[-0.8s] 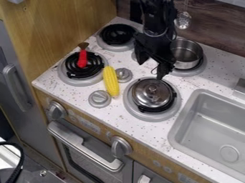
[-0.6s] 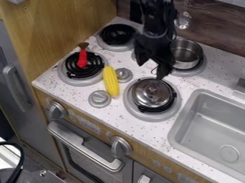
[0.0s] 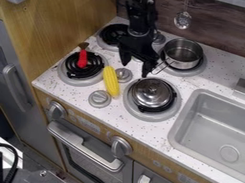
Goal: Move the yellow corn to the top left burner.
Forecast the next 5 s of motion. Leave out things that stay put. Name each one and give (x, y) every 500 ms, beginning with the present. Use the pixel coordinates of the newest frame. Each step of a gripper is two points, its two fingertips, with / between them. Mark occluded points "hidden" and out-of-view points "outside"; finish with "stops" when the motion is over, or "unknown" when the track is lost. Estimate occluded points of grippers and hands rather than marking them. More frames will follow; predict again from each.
yellow corn cob: (111, 81) (111, 81) (112, 81) (113, 81) (111, 81) (112, 76) (114, 56) (116, 45) (119, 39) (121, 33) (118, 31)
black robot gripper: (124, 65)/(144, 77) (103, 71)/(124, 79) (95, 77)/(117, 83) (104, 83)/(126, 88) (99, 86)/(122, 93) (101, 84)/(119, 89) (105, 65)/(121, 69) (108, 54)/(123, 57) (110, 49)/(126, 51) (113, 44)/(128, 45) (107, 39)/(127, 42)

